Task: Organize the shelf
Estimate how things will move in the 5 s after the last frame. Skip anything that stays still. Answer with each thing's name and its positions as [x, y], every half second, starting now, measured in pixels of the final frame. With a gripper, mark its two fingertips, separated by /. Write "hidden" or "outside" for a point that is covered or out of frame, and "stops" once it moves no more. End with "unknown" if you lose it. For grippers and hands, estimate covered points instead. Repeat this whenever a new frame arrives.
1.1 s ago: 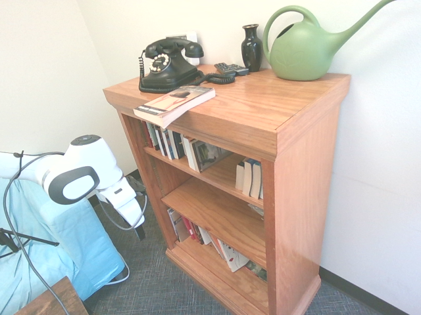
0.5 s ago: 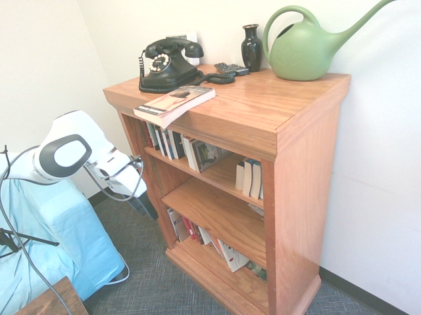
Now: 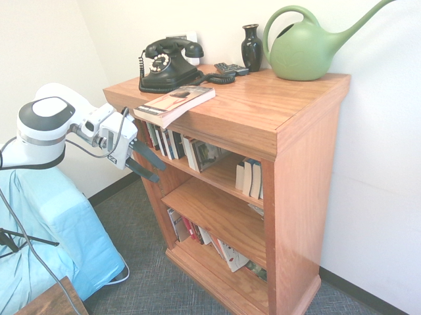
paperback book with bowler hat cover: [175, 105] [176, 105] [176, 105] [177, 105] [178, 105] [178, 104] [175, 100] [164, 111] [147, 138] [146, 171] [167, 192]
gripper: [162, 162]/[158, 175] [141, 123]/[145, 145] [156, 100]/[160, 125] [165, 94]/[168, 120] [165, 96]/[168, 117] [166, 102]/[167, 112] [166, 104]/[166, 106] [145, 98]/[145, 101] [118, 134]/[119, 136] [133, 176]/[133, 177] [157, 196]/[156, 196]

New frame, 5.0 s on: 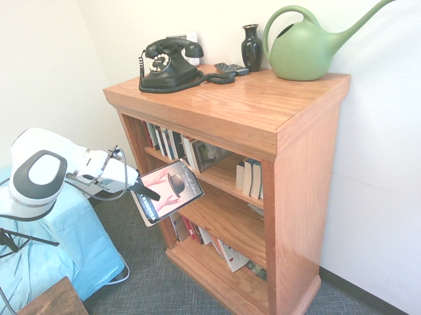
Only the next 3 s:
paperback book with bowler hat cover: [165, 192] [180, 186] [191, 170] [200, 164] [203, 162] [206, 159] [208, 157]
gripper: [155, 195]/[154, 196] [173, 187]/[172, 187] [184, 175]/[183, 175] [193, 167]/[192, 167] [199, 161]/[198, 161] [199, 162]/[198, 162] [196, 159]/[190, 159]

